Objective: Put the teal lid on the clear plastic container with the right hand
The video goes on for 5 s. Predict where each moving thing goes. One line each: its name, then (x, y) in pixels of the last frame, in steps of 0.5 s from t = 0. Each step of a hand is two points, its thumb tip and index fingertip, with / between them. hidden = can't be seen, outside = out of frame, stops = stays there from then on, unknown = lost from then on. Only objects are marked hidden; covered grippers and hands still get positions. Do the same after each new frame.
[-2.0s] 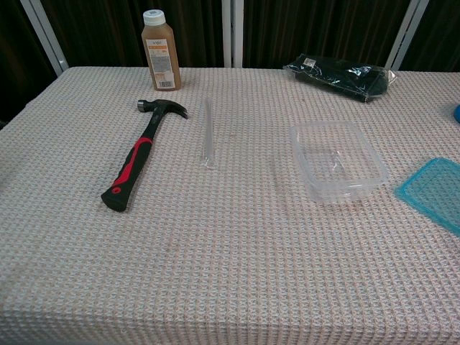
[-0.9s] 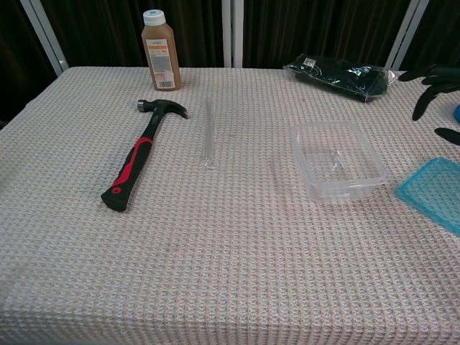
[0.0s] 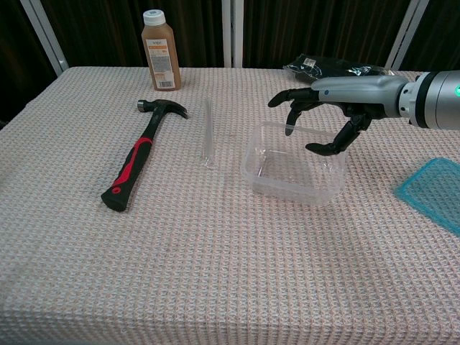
clear plastic container: (295, 163) (295, 162) (293, 156) (303, 150) stops
teal lid: (451, 196) (451, 196) (451, 196) (451, 196) (449, 195) (438, 190) (419, 178) (421, 176) (420, 176) (424, 169) (429, 146)
right robot hand: (305, 147)/(268, 106) (312, 188)/(256, 106) (316, 187)/(273, 110) (384, 174)/(343, 100) (459, 203)/(418, 141) (454, 213)/(404, 147) (427, 207)/(371, 140) (422, 208)/(369, 144) (425, 208)/(374, 143) (430, 201)/(381, 135) (435, 180)/(387, 103)

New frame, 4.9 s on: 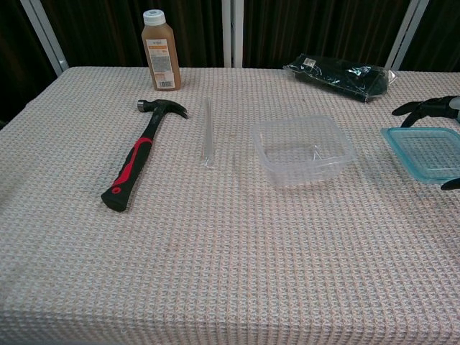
teal lid: (435, 155) (403, 113) (330, 125) (308, 135) (302, 138) (300, 139) (306, 138) (317, 135) (321, 132) (320, 131) (312, 133)
right robot hand: (441, 188)/(392, 114) (411, 151)/(367, 61) (327, 159)/(284, 83) (304, 170)/(262, 99) (297, 172)/(256, 102) (294, 171)/(255, 103) (299, 170)/(263, 102) (309, 168)/(275, 100) (312, 165)/(276, 99) (309, 166)/(270, 100) (313, 183)/(268, 112)

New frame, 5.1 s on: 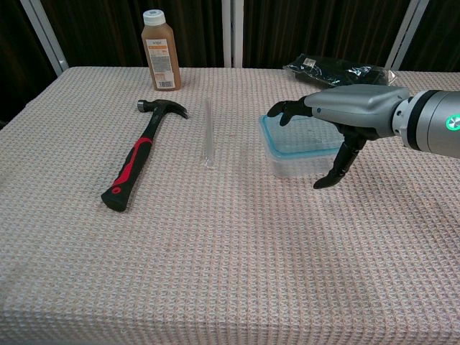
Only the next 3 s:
right robot hand: (313, 187)/(268, 115) (313, 190)/(267, 119) (316, 192)/(271, 121) (358, 198)/(309, 116) (369, 209)/(323, 129) (365, 183)/(323, 105) (347, 172)/(310, 101)

